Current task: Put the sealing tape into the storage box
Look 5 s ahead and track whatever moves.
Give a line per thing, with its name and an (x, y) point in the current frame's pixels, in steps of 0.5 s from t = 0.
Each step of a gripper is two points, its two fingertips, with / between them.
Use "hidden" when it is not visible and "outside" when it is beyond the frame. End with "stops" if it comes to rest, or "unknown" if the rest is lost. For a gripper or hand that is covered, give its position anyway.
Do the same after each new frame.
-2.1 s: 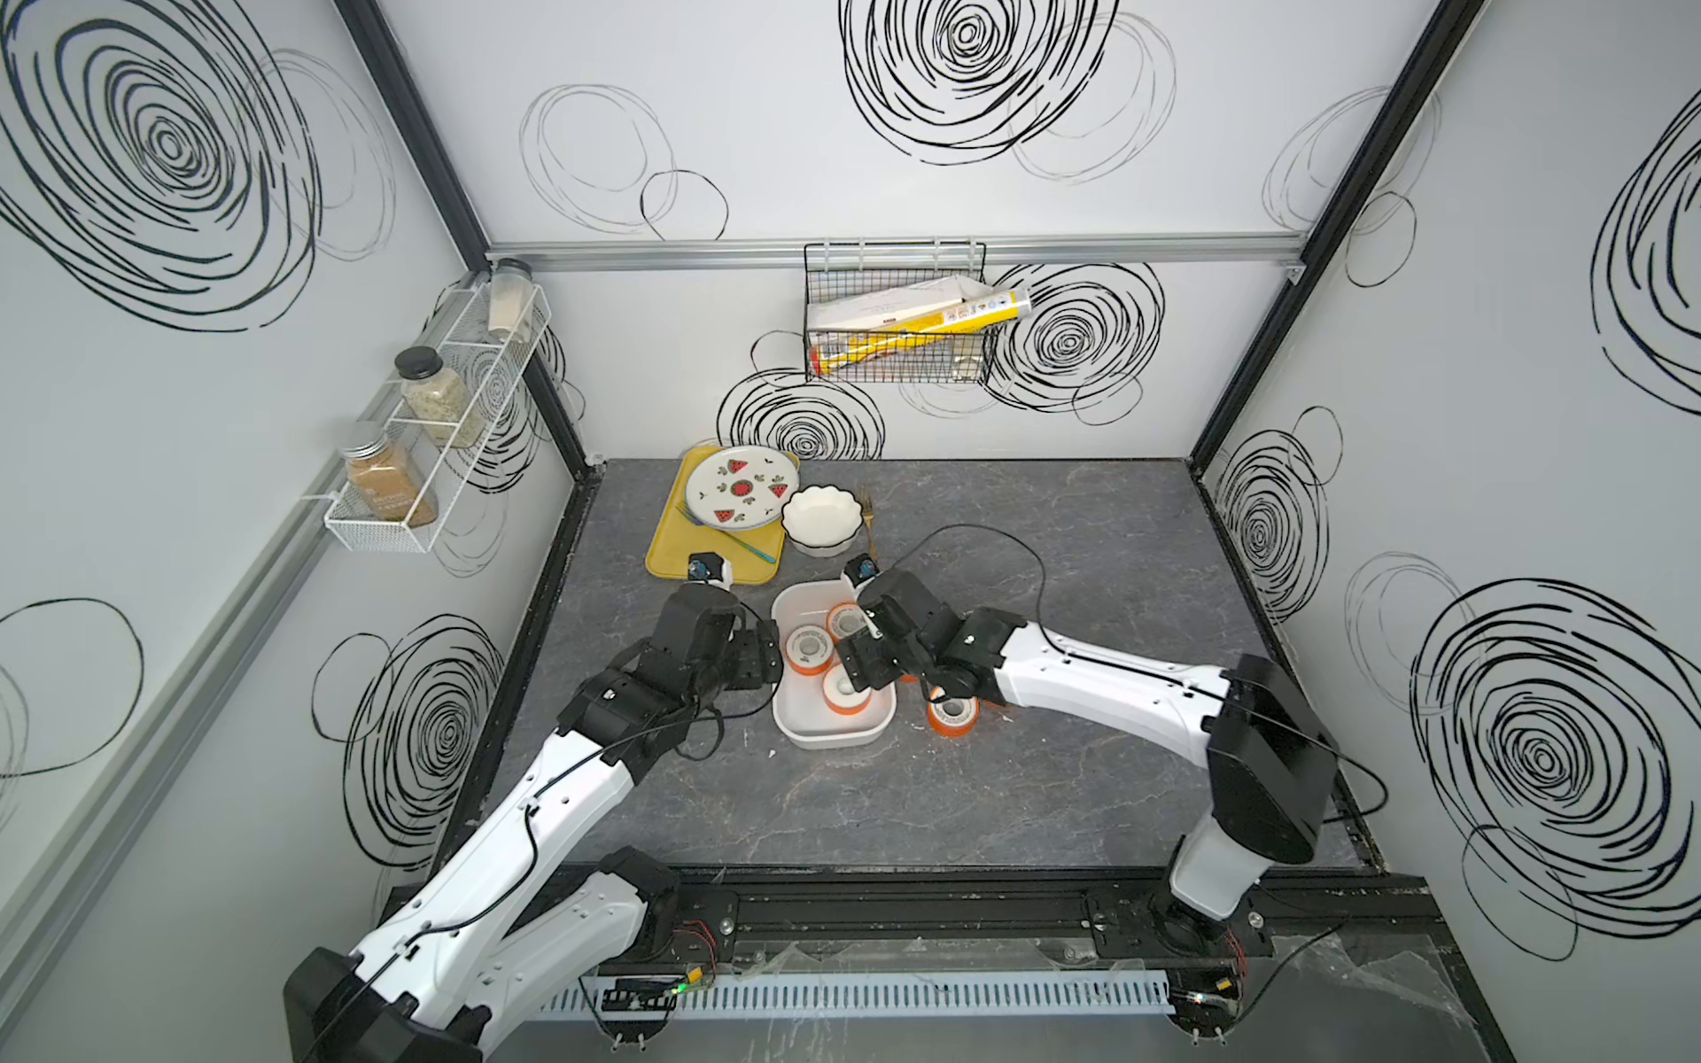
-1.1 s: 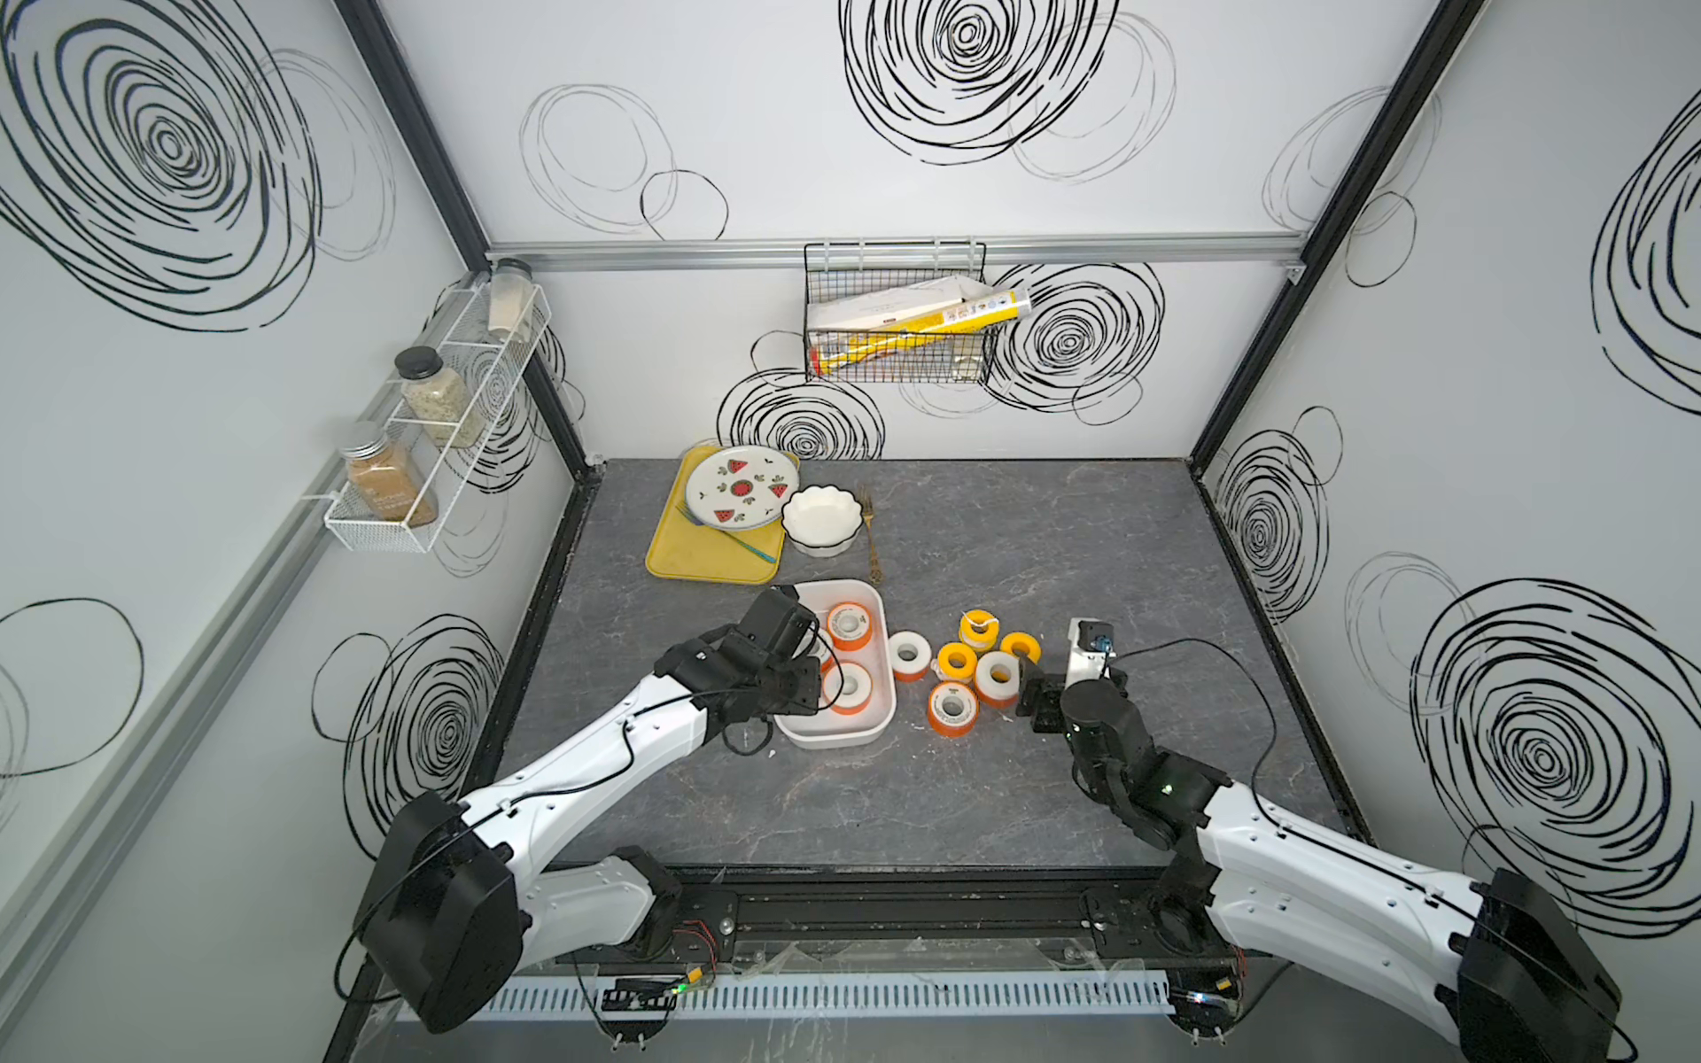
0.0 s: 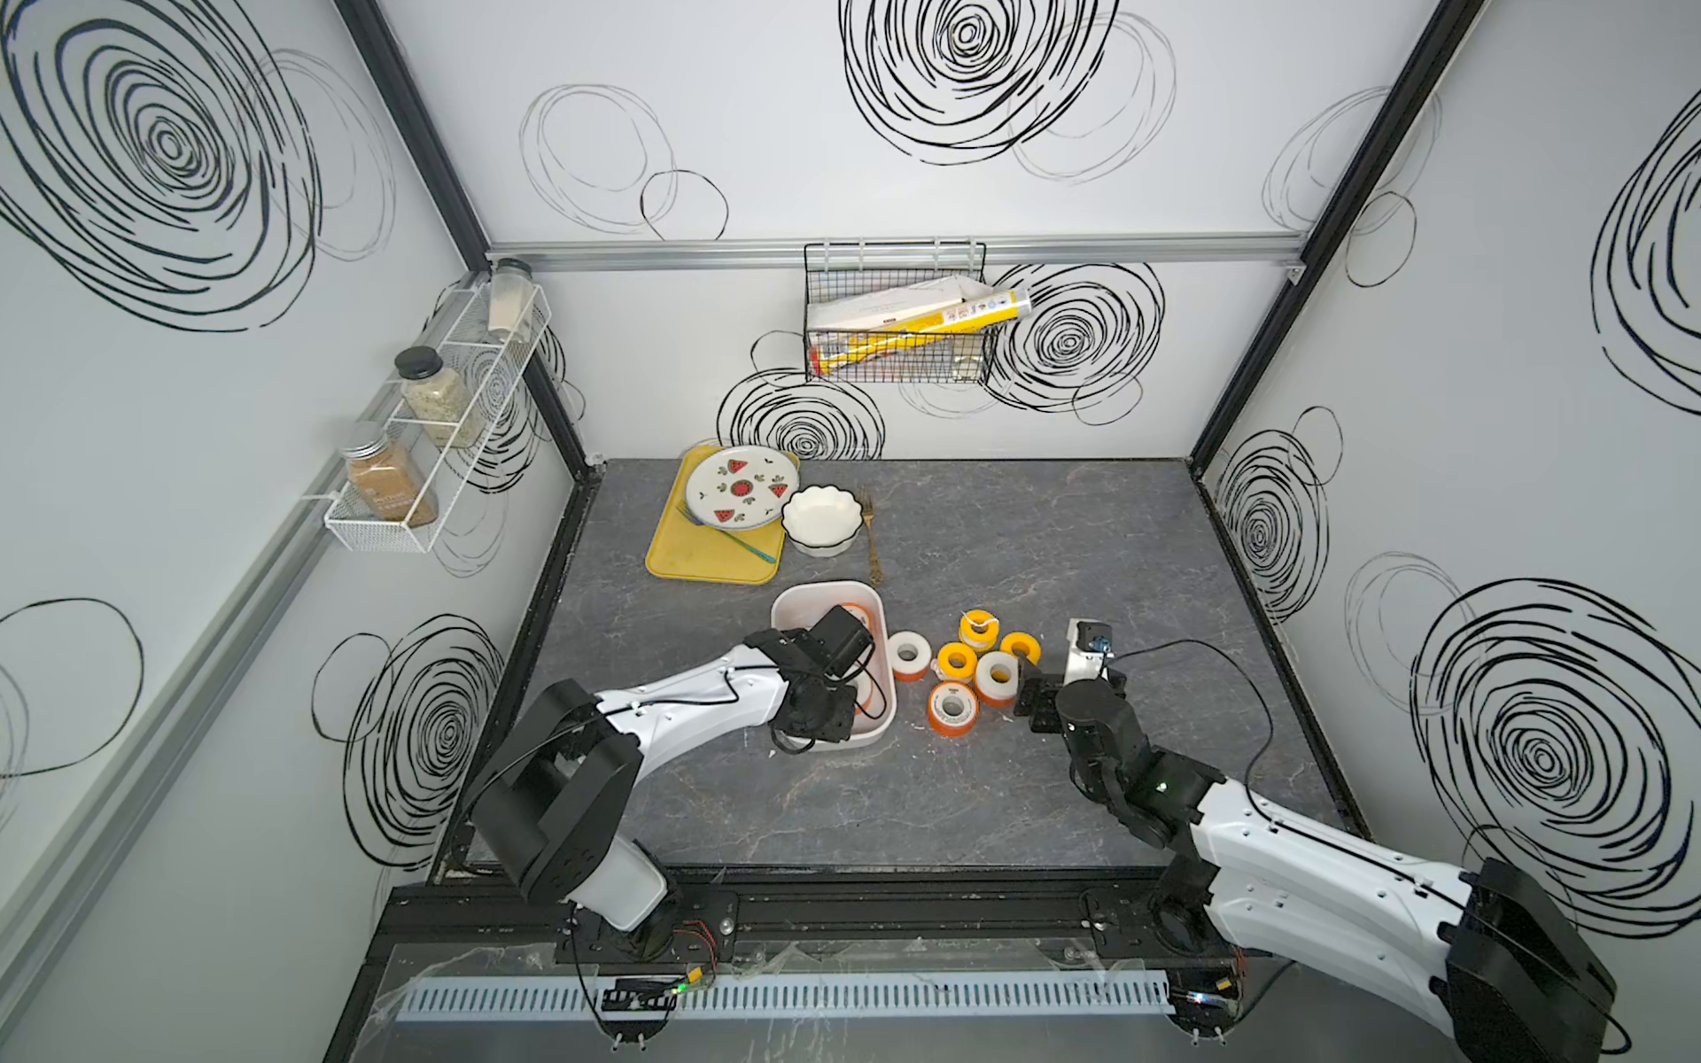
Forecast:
robot's left gripper: (818, 724)/(837, 727) (834, 703)/(851, 706) (836, 689)/(853, 691) (834, 656)/(852, 658) (754, 637)/(798, 638) (729, 642)/(779, 639) stops
robot's right gripper: (1021, 659)/(1080, 662) (1020, 660)/(1080, 663) (1019, 661)/(1079, 664) (1019, 661)/(1080, 664) (1014, 661)/(1081, 663) (964, 650)/(1030, 640) (962, 660)/(1026, 646) (961, 665)/(1024, 652) stops

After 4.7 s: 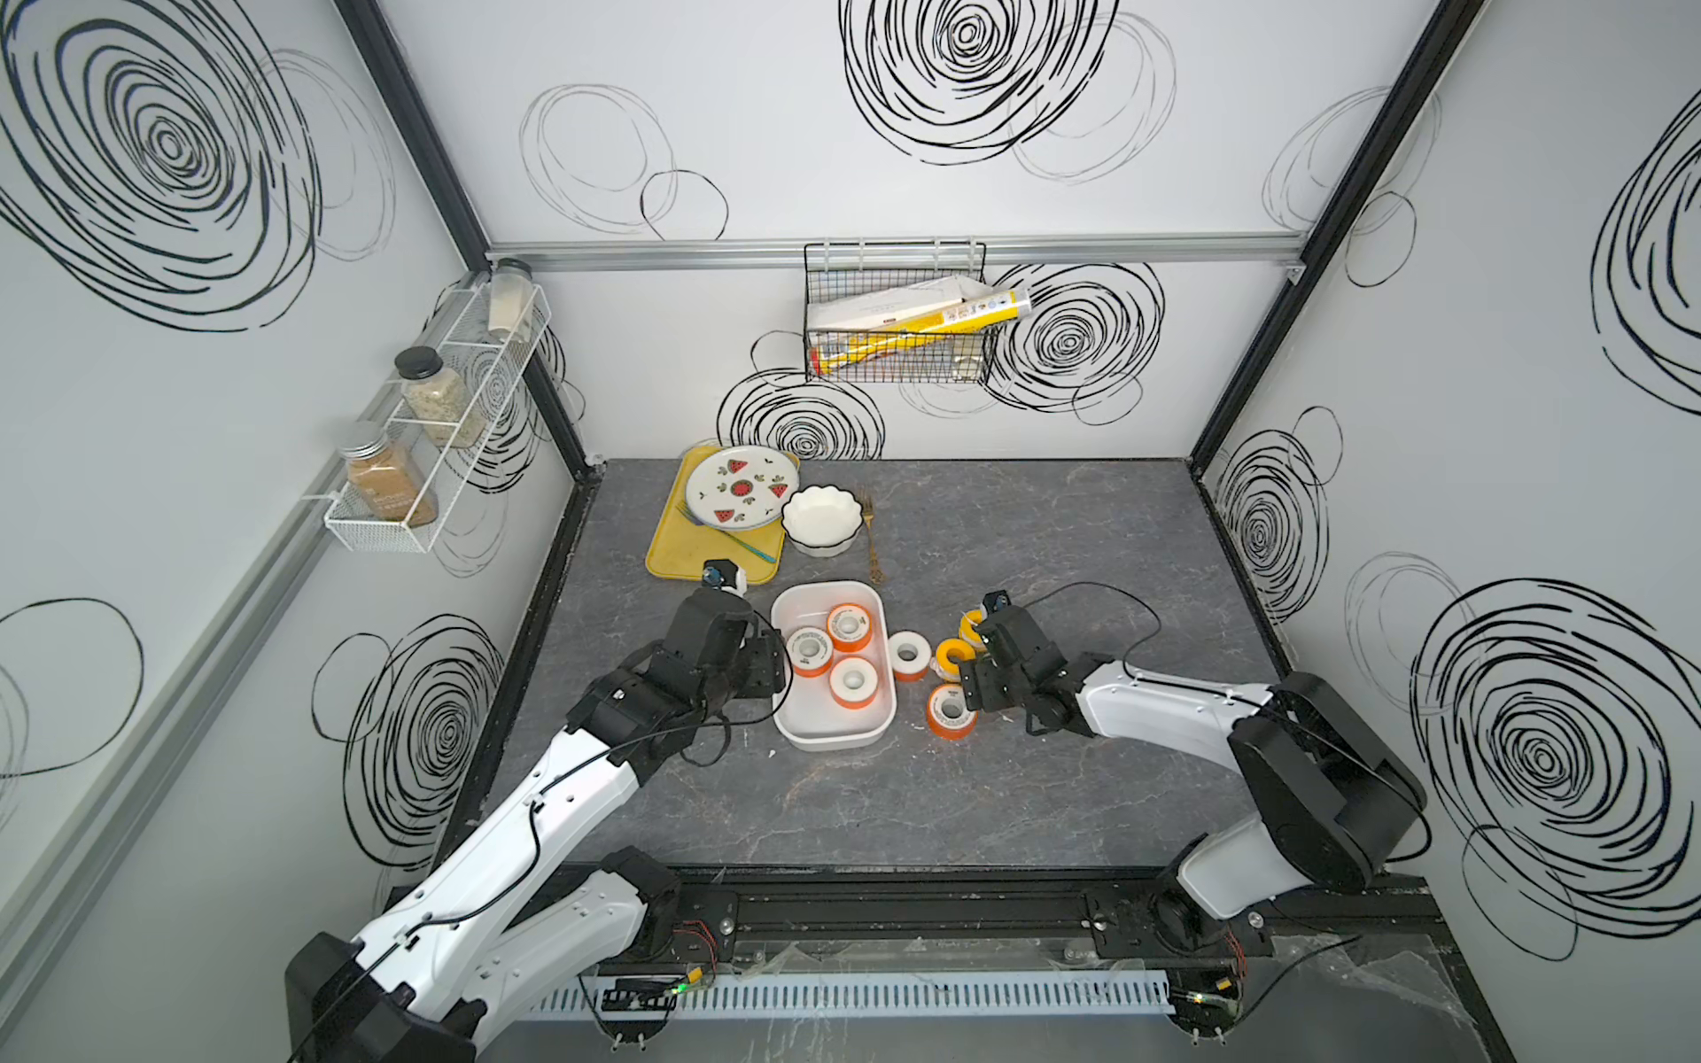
robot's right gripper: (967, 676)/(1022, 664) (970, 674)/(1018, 665) (973, 674)/(1019, 665) (966, 656)/(1011, 647) (903, 636)/(942, 624) (818, 686)/(854, 668) (788, 701)/(824, 683) (780, 711)/(826, 685) (794, 685)/(843, 656) (914, 640)/(967, 621) (1014, 653)/(1070, 651)

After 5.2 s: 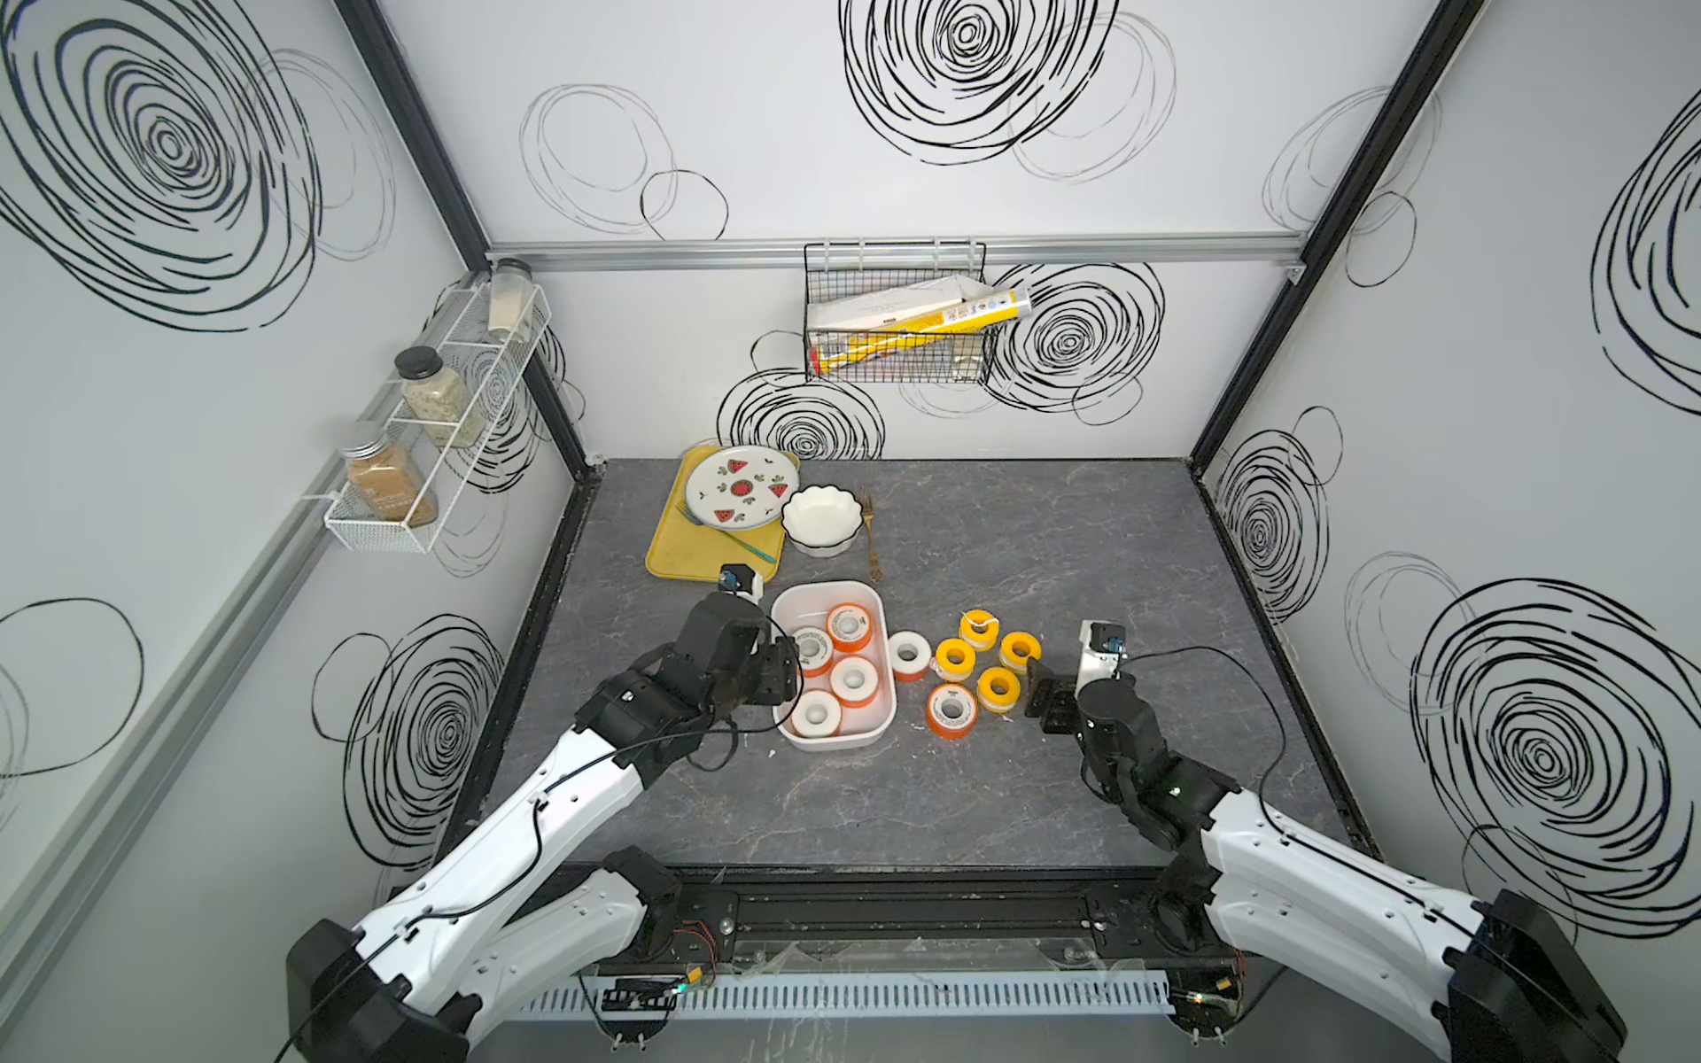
robot's left gripper: (748, 650)/(798, 652) (842, 665)/(899, 682) (907, 670)/(968, 695) (926, 689)/(983, 718) (925, 699)/(978, 727) (930, 703)/(975, 727) (936, 691)/(983, 715) (906, 646)/(956, 664) (822, 613)/(871, 618) stops

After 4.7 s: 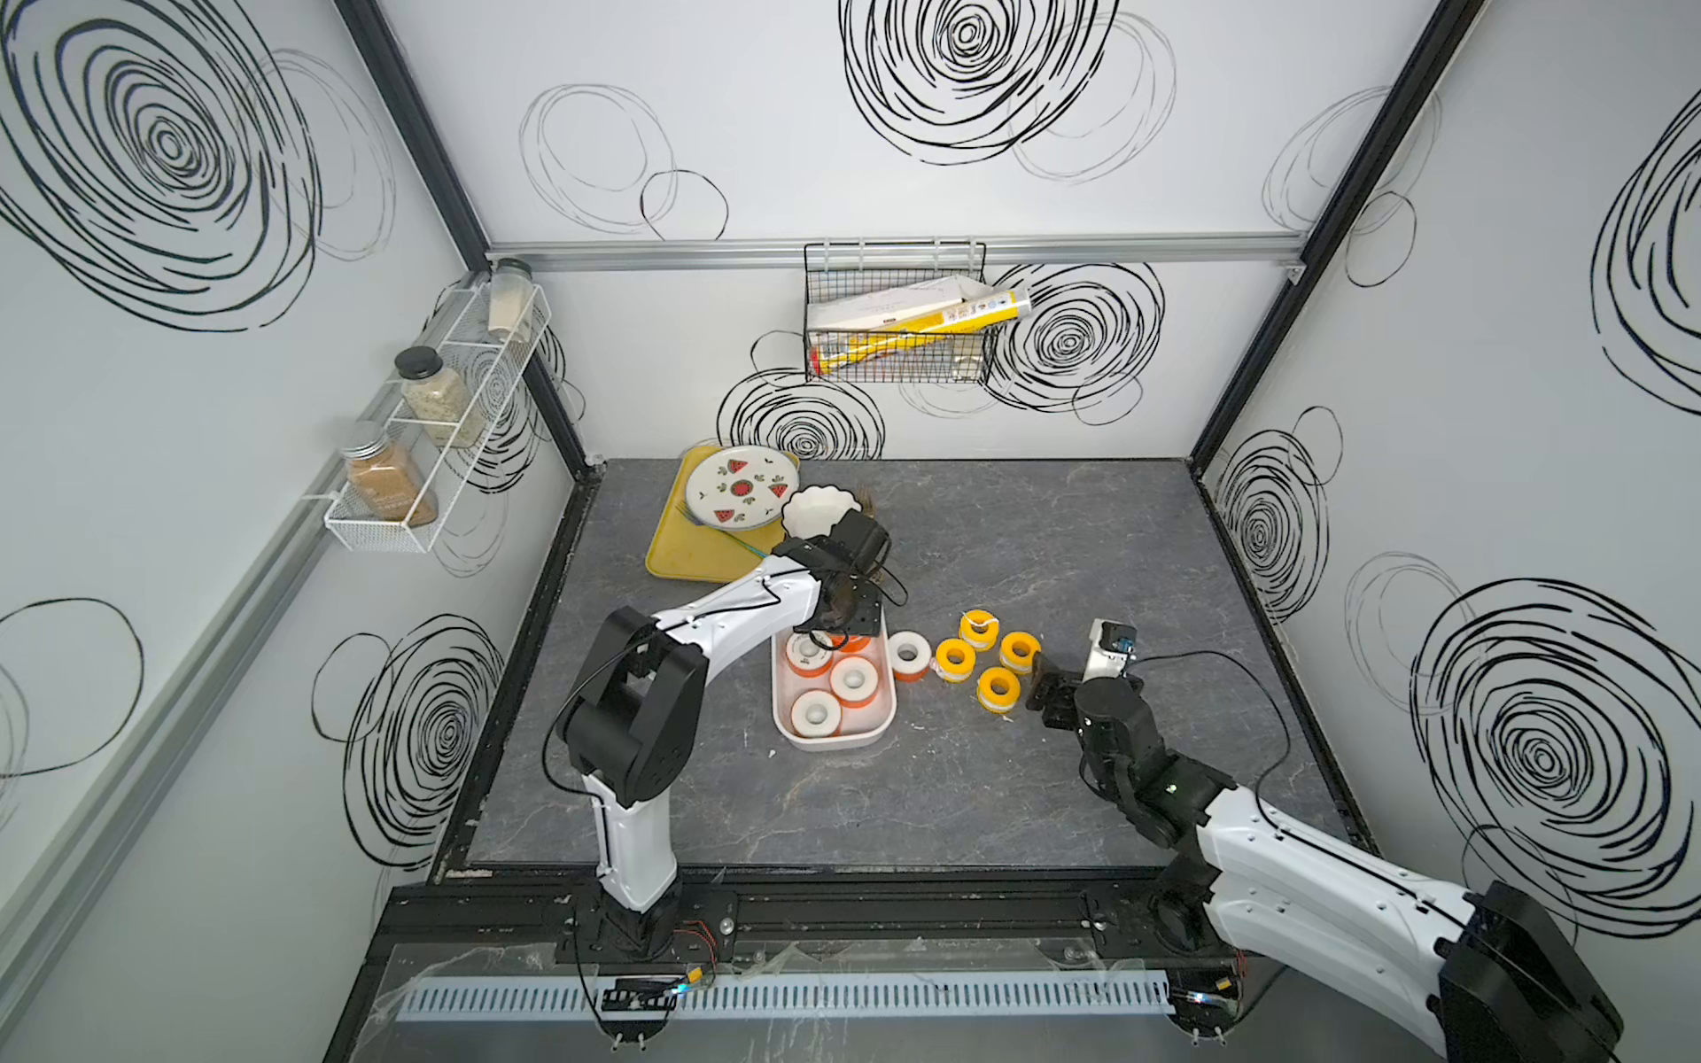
robot's left gripper: (822, 619)/(869, 621) (824, 620)/(870, 623) (822, 620)/(876, 622) (817, 582)/(872, 582) (763, 595)/(824, 595) (721, 632)/(781, 630) (715, 629)/(775, 624) (714, 630)/(774, 625) (718, 633)/(777, 628) stops
robot's right gripper: (1036, 656)/(1096, 665) (1036, 656)/(1096, 665) (1035, 656)/(1096, 666) (1035, 657)/(1096, 666) (1035, 657)/(1095, 666) (1000, 643)/(1057, 641) (940, 646)/(991, 629) (914, 663)/(959, 641) (915, 677)/(957, 644) (899, 668)/(937, 632) (893, 668)/(928, 632)

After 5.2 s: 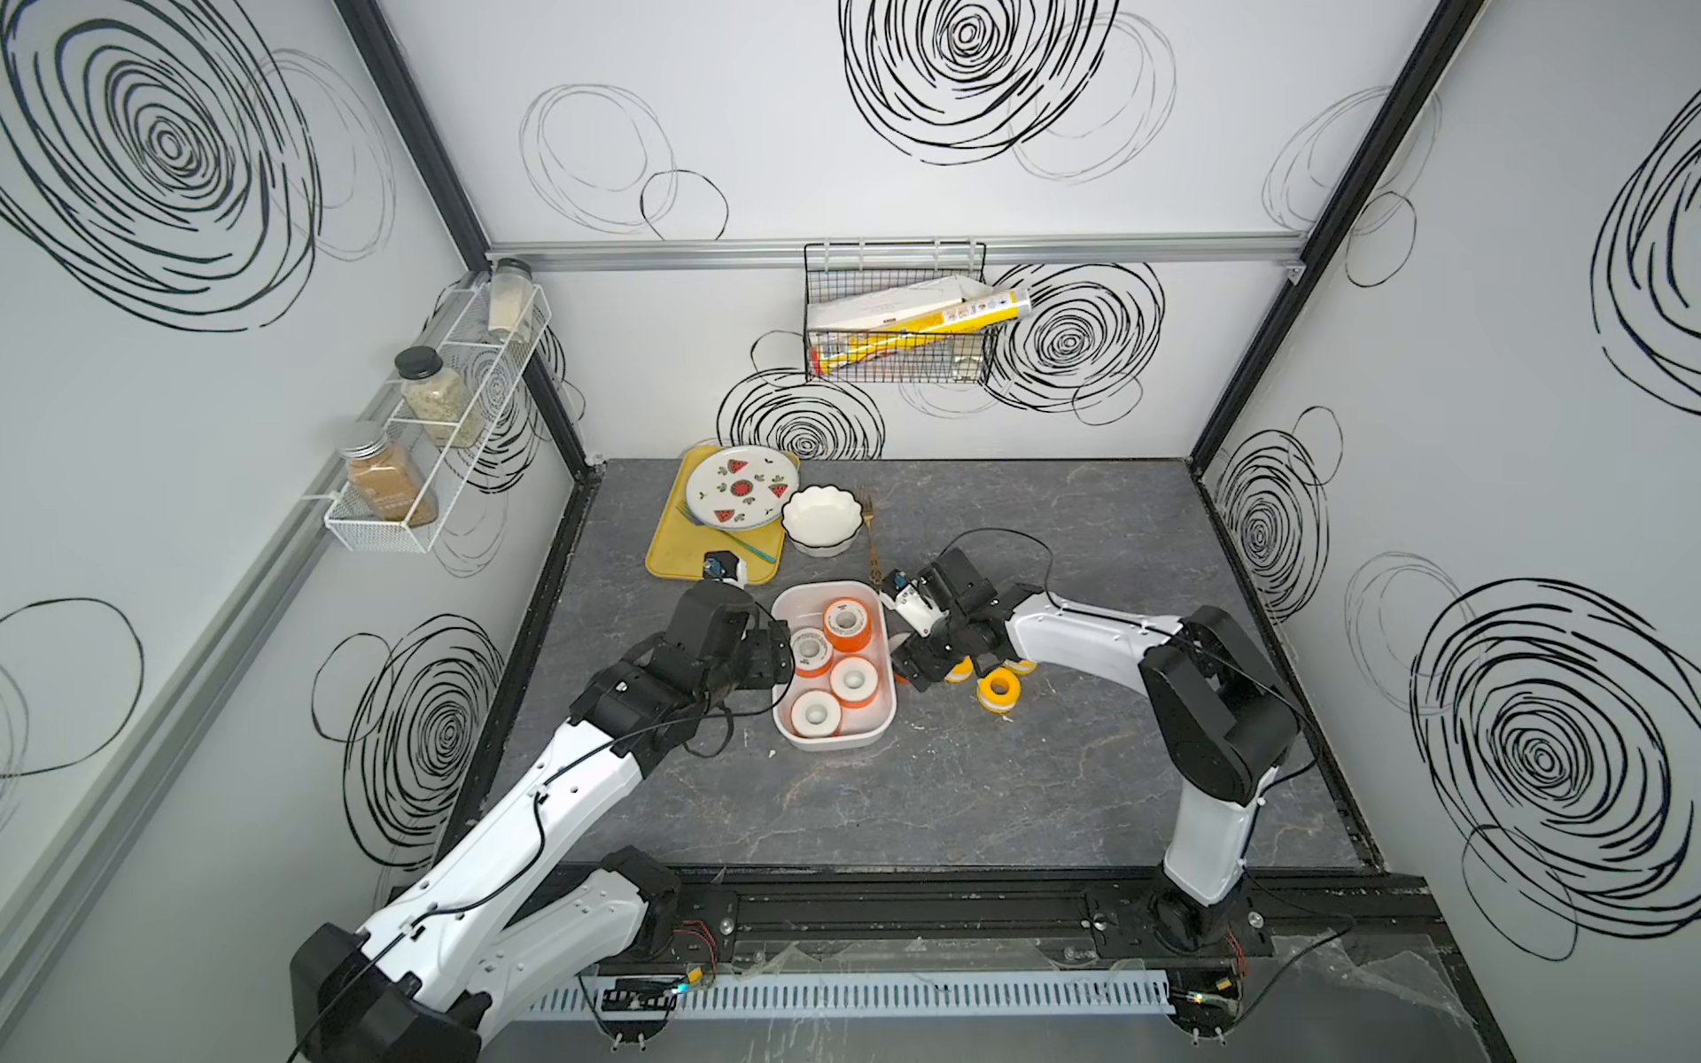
orange and white tape roll: (909, 656) (909, 656) (909, 654) (906, 651) (909, 644) (907, 627) (848, 635) (810, 635) stops
robot's left gripper: (729, 637)/(788, 635) (730, 637)/(790, 636) (729, 637)/(789, 636) (730, 637)/(790, 636) (731, 637)/(791, 636) (726, 635)/(786, 634) (703, 631)/(765, 623) stops
robot's right gripper: (895, 670)/(930, 634) (896, 676)/(930, 639) (896, 685)/(928, 651) (893, 676)/(921, 647) (901, 666)/(931, 638) (904, 647)/(937, 621) (830, 665)/(862, 636) (798, 660)/(832, 635) stops

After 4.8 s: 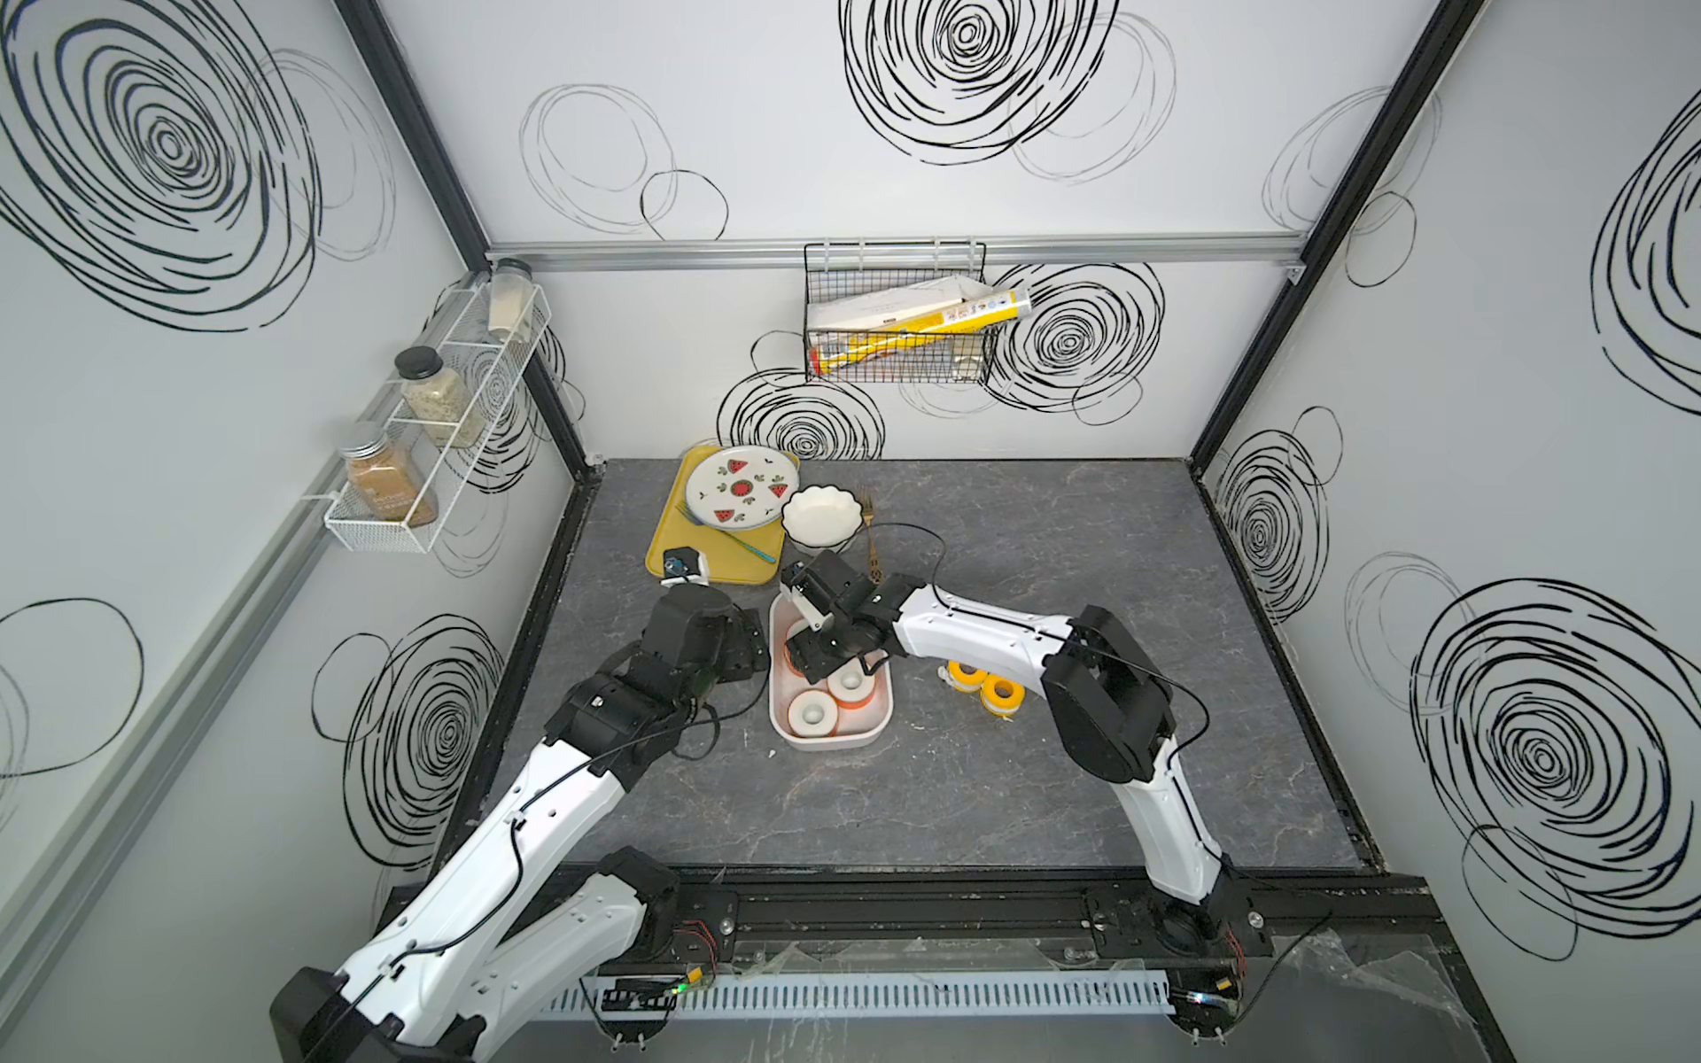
robot's left gripper: (693, 629)/(756, 619) (694, 629)/(757, 619) (694, 629)/(757, 619) (693, 629)/(757, 619) (692, 628)/(757, 618) (698, 629)/(761, 620) (730, 636)/(792, 634) (819, 631)/(875, 638) (901, 629)/(954, 643) (949, 610)/(1006, 625) (950, 616)/(1006, 631)
robot's right gripper: (795, 662)/(831, 638) (783, 654)/(829, 624) (790, 660)/(832, 631) (814, 655)/(855, 625) (916, 649)/(966, 620) (1017, 661)/(1078, 655) (1053, 659)/(1116, 667) stops

